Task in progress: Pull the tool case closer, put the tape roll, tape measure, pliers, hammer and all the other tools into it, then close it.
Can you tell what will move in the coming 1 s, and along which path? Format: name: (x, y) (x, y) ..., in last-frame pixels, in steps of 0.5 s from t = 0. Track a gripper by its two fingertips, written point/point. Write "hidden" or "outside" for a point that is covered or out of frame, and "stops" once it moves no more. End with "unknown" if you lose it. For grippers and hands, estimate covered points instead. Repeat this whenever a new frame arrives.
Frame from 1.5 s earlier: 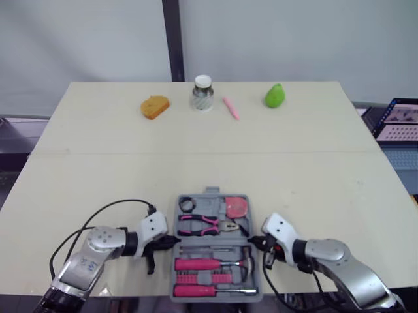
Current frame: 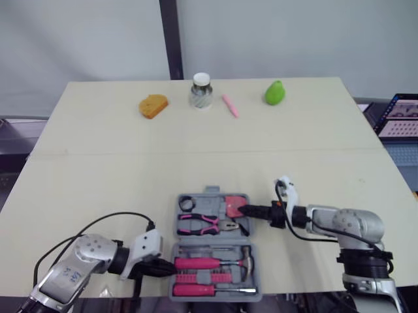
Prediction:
grey tool case: (215, 247) (212, 243) (213, 259)
left gripper: (176, 273)/(178, 269) (178, 274)/(180, 270) (143, 237)/(144, 235)
right gripper: (239, 213)/(238, 209) (238, 205)/(236, 201) (256, 230)/(258, 250)

